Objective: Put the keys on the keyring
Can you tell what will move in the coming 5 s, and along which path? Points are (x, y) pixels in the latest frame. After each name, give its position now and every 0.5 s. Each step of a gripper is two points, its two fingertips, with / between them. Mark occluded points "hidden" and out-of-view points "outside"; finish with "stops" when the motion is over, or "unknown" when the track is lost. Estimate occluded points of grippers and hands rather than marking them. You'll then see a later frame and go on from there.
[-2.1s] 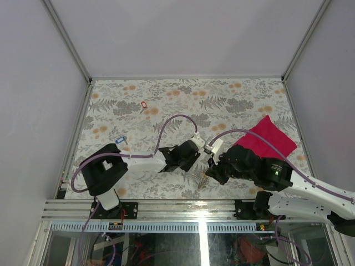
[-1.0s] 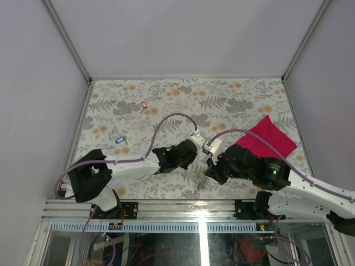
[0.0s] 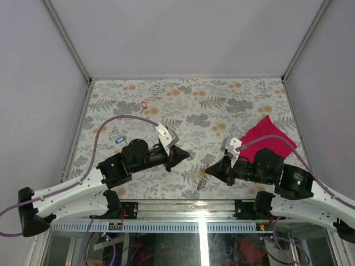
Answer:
large metal keyring with clips and yellow tag: (203, 178) (200, 178) (198, 179) (195, 179) (194, 178) (195, 178) (197, 177) (199, 175) (199, 176) stops
key with black head: (190, 156) (190, 160) (189, 164) (189, 168) (190, 170) (190, 171) (191, 172) stops
robot's left gripper: (190, 155)/(190, 155) (188, 154)/(188, 154) (190, 163)/(190, 163) (190, 169)/(190, 169) (190, 171)/(190, 171) (192, 172)/(192, 172) stops
robot's right gripper: (205, 171)/(205, 171) (199, 174)/(199, 174) (198, 172)/(198, 172) (196, 173)/(196, 173) (195, 173)/(195, 173) (195, 171)/(195, 171) (197, 170)/(197, 170) (200, 168)/(200, 168) (202, 170)/(202, 170) (197, 172)/(197, 172) (198, 171)/(198, 171)

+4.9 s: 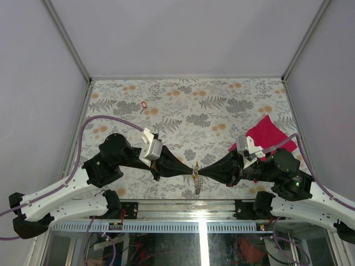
large metal keyring with clips and yellow tag: (197, 178) (197, 177) (198, 176) (199, 175) (198, 173) stops
robot's left gripper: (194, 172)/(194, 172) (195, 172)/(195, 172) (195, 173)/(195, 173) (196, 172)/(196, 172) (196, 171)/(196, 171) (193, 167)/(193, 171) (193, 163)/(193, 168) (199, 162)/(199, 167) (202, 164)/(202, 164) stops
robot's right gripper: (198, 171)/(198, 171) (198, 170)/(198, 170) (199, 169)/(199, 169) (199, 168)/(199, 168) (200, 165)/(200, 165) (201, 163)/(201, 163) (203, 162)/(203, 162) (202, 163)/(202, 163) (202, 163)/(202, 163) (204, 165)/(204, 164) (214, 167)/(215, 162)

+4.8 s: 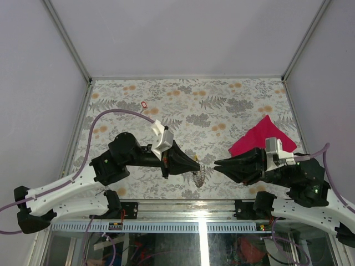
large metal keyring with clips and yellow tag: (199, 172) (200, 174) (195, 176) (193, 179) (193, 181) (194, 182) (197, 179) (197, 176) stops
robot's left gripper: (201, 167)/(201, 167) (202, 165)/(202, 165) (196, 173)/(196, 173) (195, 176)/(195, 176) (195, 177)/(195, 177) (192, 174)/(192, 178) (192, 172)/(192, 178) (197, 168)/(198, 173) (201, 166)/(201, 171) (201, 169)/(201, 169) (201, 170)/(201, 170)
robot's right gripper: (214, 166)/(214, 162) (211, 172)/(212, 167) (201, 175)/(201, 170) (195, 177)/(195, 173) (193, 177)/(193, 176) (195, 176)/(195, 176) (199, 174)/(199, 174) (199, 172)/(199, 172) (200, 169)/(200, 169) (201, 167)/(201, 167) (208, 170)/(208, 161)

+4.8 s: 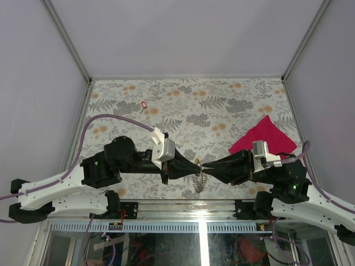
robot's left gripper: (201, 170)/(201, 170) (199, 168)/(199, 168) (196, 170)/(196, 170) (194, 171)/(194, 171) (193, 172)/(193, 172) (194, 172)/(194, 172) (191, 170)/(191, 175) (194, 168)/(194, 174) (196, 168)/(197, 174) (199, 173)/(199, 173) (201, 171)/(201, 172)
robot's right gripper: (202, 169)/(202, 165) (207, 173)/(208, 165) (202, 176)/(203, 167) (197, 176)/(197, 169) (195, 175)/(195, 169) (194, 172)/(194, 172) (199, 171)/(199, 171) (201, 170)/(201, 170) (200, 173)/(200, 173) (200, 173)/(200, 173) (203, 171)/(203, 171)

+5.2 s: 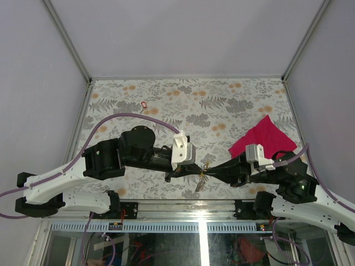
large metal keyring with clips and yellow tag: (202, 177) (205, 177) (206, 176) (206, 174) (207, 171) (206, 173) (205, 173) (204, 173) (204, 172) (201, 173) (196, 174)
robot's left gripper: (202, 171)/(202, 171) (201, 171)/(201, 171) (202, 172)/(202, 172) (204, 171)/(204, 175) (201, 164)/(201, 170) (205, 163)/(205, 169) (207, 165)/(207, 168) (206, 168)/(206, 168) (203, 164)/(203, 165) (196, 166)/(196, 166) (196, 168)/(196, 169)
robot's right gripper: (204, 171)/(204, 171) (205, 169)/(205, 169) (205, 167)/(205, 167) (207, 163)/(207, 163) (207, 163)/(207, 163) (206, 165)/(206, 165) (205, 166)/(205, 166) (205, 167)/(205, 166) (210, 170)/(210, 164) (205, 172)/(206, 166) (199, 172)/(200, 165)

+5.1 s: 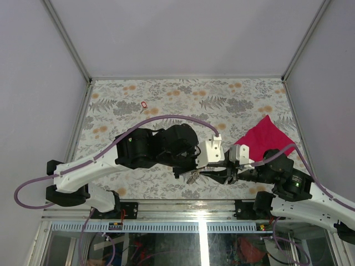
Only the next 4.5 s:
large metal keyring with clips and yellow tag: (195, 175) (198, 179) (197, 178) (200, 177) (201, 177) (203, 180) (204, 180) (204, 178) (205, 178) (205, 175)
robot's left gripper: (196, 169)/(196, 169) (196, 171)/(196, 171) (189, 169)/(189, 174) (196, 169)/(196, 174) (199, 170)/(199, 176) (201, 170)/(201, 175) (203, 171)/(203, 173) stops
robot's right gripper: (199, 172)/(200, 165) (196, 170)/(196, 170) (201, 171)/(201, 171) (202, 172)/(202, 172) (202, 171)/(202, 171) (202, 172)/(202, 172) (202, 171)/(202, 171) (203, 171)/(203, 171) (207, 173)/(207, 167) (210, 173)/(212, 159)

